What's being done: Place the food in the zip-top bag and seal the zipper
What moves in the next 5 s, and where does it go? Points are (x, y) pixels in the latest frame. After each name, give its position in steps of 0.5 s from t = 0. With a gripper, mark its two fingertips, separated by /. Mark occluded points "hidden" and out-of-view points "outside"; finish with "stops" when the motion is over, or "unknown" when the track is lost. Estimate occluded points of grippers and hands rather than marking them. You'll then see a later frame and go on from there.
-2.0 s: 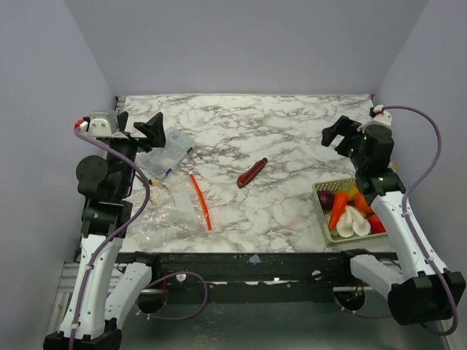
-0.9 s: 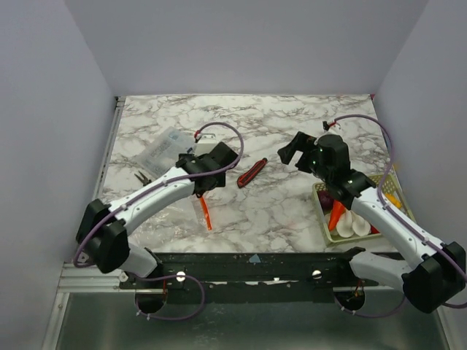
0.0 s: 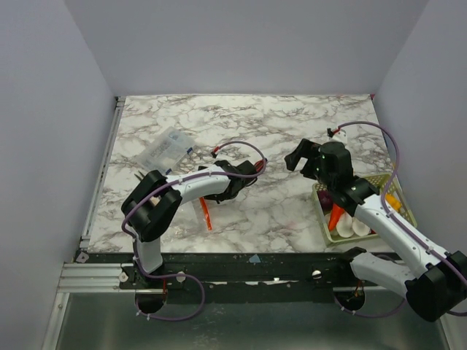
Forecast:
clear zip-top bag with orange zipper: (169, 211) (169, 211) (184, 211) (201, 195) (206, 196) (208, 196) (210, 195) (217, 196) (218, 197) (212, 195) (211, 193)
robot's left gripper: (192, 192)/(205, 193) (194, 195)/(194, 195) (207, 184)/(207, 184) (225, 180)/(225, 180) (229, 184)/(229, 184) (230, 182)/(230, 182) (231, 176)/(238, 179) (231, 171)/(231, 171) (232, 180)/(232, 180) (228, 176)/(228, 176) (231, 179)/(231, 179)
robot's right gripper: (287, 157)/(309, 164) (284, 161)/(307, 168) (262, 182)/(281, 185) (245, 185)/(260, 189) (237, 190)/(249, 193) (240, 191)/(240, 191) (239, 187)/(239, 187) (259, 187)/(259, 187) (258, 186)/(262, 186) (275, 178)/(290, 181) (339, 182)/(350, 190)

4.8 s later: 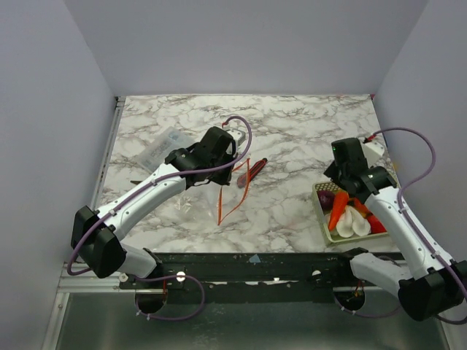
orange carrot: (339, 206) (338, 208) (337, 208) (328, 193) (294, 171) (257, 169) (237, 171) (234, 180) (232, 186) (234, 188) (237, 193)
robot's right gripper: (331, 172)/(343, 180) (336, 196)/(347, 203) (335, 201)/(344, 207) (339, 189)/(347, 194) (295, 164)/(300, 167) (244, 165)/(249, 168) (239, 169)/(245, 173) (233, 181)/(239, 185) (231, 182)/(238, 186) (230, 180)/(237, 182) (234, 186)/(241, 187)

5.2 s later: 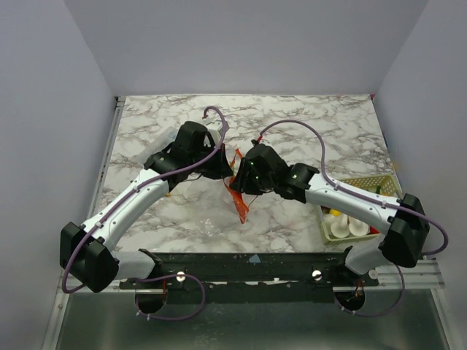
clear zip-top bag with orange zipper: (220, 195) (220, 195) (216, 193) (216, 193) (231, 184) (234, 186) (223, 184) (214, 180) (215, 183) (214, 185) (213, 187)
orange carrot: (238, 195) (221, 205) (205, 209) (205, 209) (241, 198) (244, 201) (224, 197) (204, 191) (205, 198) stops
robot's left gripper: (232, 172)/(232, 172) (232, 172)/(232, 172) (231, 172)/(231, 172) (231, 172)/(231, 172) (220, 168)/(220, 168) (219, 173)/(220, 173) (207, 173)/(207, 173) (200, 160)/(200, 160) (210, 167)/(210, 167) (211, 171)/(211, 171) (212, 172)/(212, 172)
robot's right gripper: (232, 188)/(239, 188) (227, 185)/(244, 187) (247, 181)/(268, 182) (237, 187)/(245, 188) (231, 178)/(231, 178) (230, 175)/(230, 175) (225, 178)/(225, 178) (226, 179)/(228, 179) (267, 168)/(283, 170) (326, 171)/(342, 182) (350, 175)/(364, 191)

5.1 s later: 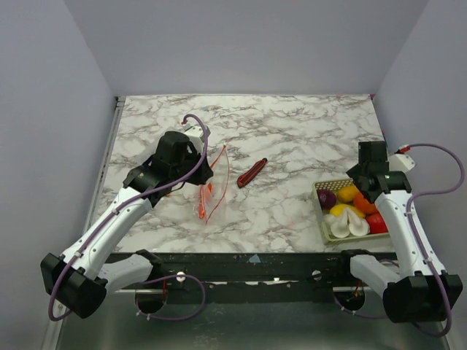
orange carrot: (204, 198) (203, 199) (203, 199) (202, 199) (202, 199) (202, 199) (202, 199) (202, 199) (198, 198) stops
yellow bell pepper: hidden (387, 203) (387, 202) (387, 200) (383, 190) (369, 156) (266, 163) (222, 177) (226, 190) (222, 199) (211, 206)
small orange pumpkin: (367, 202) (367, 202) (367, 202) (367, 202) (368, 203) (381, 206) hidden (382, 206) stops
robot's right gripper: (358, 176)/(371, 192) (401, 189)/(407, 210) (388, 190)/(397, 215) (383, 196)/(392, 220) (393, 187)/(400, 204) (375, 151)/(386, 167) (250, 163)/(266, 163) (217, 176)/(233, 173) (219, 188)/(237, 185) (217, 197)/(237, 193) (222, 189)/(247, 184)

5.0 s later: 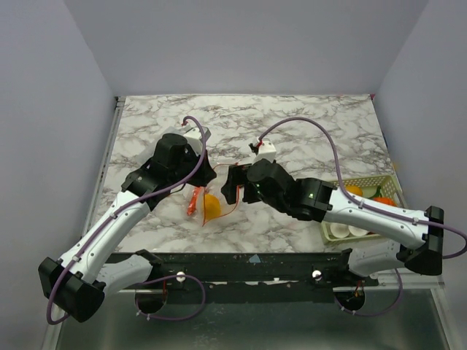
purple onion: hidden hidden (326, 199) (326, 199) (326, 199) (326, 199) (328, 195) (317, 180) (255, 188) (225, 193) (223, 187)
robot's right gripper: (223, 188)/(248, 184) (286, 165)/(312, 172) (329, 178)/(348, 194) (324, 187)/(339, 204) (323, 189)/(336, 203) (320, 191)/(335, 205) (327, 191)/(338, 203) (320, 169)/(332, 178) (249, 186)/(259, 184) (217, 195)/(230, 190) (216, 181)/(231, 181)

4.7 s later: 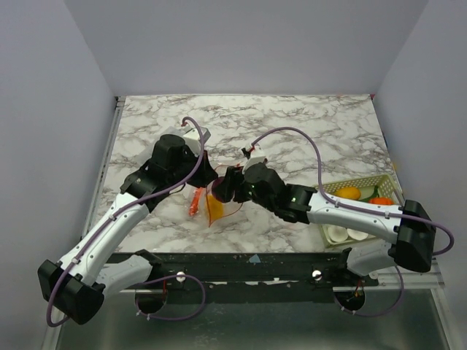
orange carrot: (196, 198) (200, 199) (206, 201) stops
yellow bell pepper: (214, 207) (221, 204) stops
golden yellow potato: (347, 195) (347, 195) (347, 195) (347, 195) (347, 195) hidden (347, 194) (347, 193) (347, 178) (301, 177) (229, 192)
robot's right gripper: (216, 188)/(231, 185) (218, 180)/(234, 181) (216, 181)/(240, 182) (232, 179)/(250, 179) (284, 164)/(304, 170) (342, 177)/(354, 192) (347, 189)/(355, 205) (346, 189)/(351, 200) (354, 175)/(360, 185) (297, 162)/(304, 165) (230, 193)/(236, 190)

